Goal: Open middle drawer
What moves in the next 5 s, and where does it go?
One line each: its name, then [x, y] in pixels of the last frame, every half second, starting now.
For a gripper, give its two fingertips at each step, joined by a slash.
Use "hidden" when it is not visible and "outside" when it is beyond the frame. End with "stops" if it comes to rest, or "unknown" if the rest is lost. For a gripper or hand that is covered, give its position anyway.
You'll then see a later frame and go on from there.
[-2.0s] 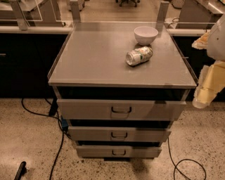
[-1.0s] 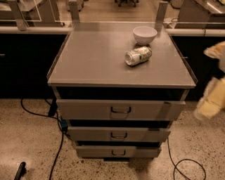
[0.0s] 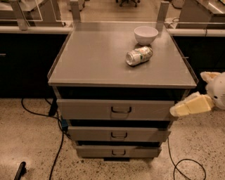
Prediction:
robot gripper: [172, 111]/[202, 75] [174, 108]/[202, 76] [176, 101]/[192, 83] [180, 95]/[184, 89] [177, 97]/[178, 94] [164, 107]/[166, 104] [151, 111]/[153, 109] [151, 108]/[153, 107] [149, 113]/[151, 111] [146, 121]/[148, 120] [143, 128]/[146, 127]

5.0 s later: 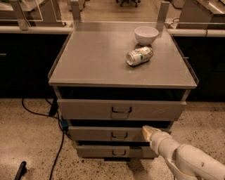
robot gripper: [143, 128]/[146, 127] [144, 130]/[146, 129] [143, 130]/[145, 129] [142, 129]/[144, 128] [142, 128]/[144, 126] [144, 125]/[146, 124] [144, 124]/[146, 123] [144, 123]/[146, 122] [144, 123]/[146, 122] [144, 124]/[146, 123] [145, 126]/[147, 124]

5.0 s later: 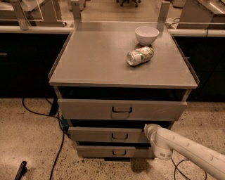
gray drawer with metal handle: [120, 133] [119, 134] [119, 136] [119, 138] [119, 138] [119, 138] [119, 138] [119, 138] [119, 138] [119, 140] [119, 142]
robot gripper: [145, 126]/[147, 124] [146, 127]/[148, 126] [148, 130]/[150, 129] [150, 133]/[151, 132] [151, 132]/[152, 131] [148, 127]/[150, 126] [147, 126]/[148, 124] [147, 129]/[149, 127] [148, 132]/[149, 130] [152, 136]/[153, 134] [156, 141]/[157, 139]

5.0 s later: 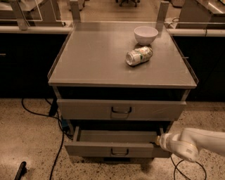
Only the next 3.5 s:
gray drawer with metal handle: [119, 142] [119, 146] [120, 148] stops
robot gripper: [156, 141]/[157, 139] [159, 148]/[160, 146] [160, 152]/[162, 149] [162, 144]/[164, 141] [162, 135]/[163, 133] [161, 130]/[163, 128] [161, 130]/[163, 128] [151, 131]/[168, 130]

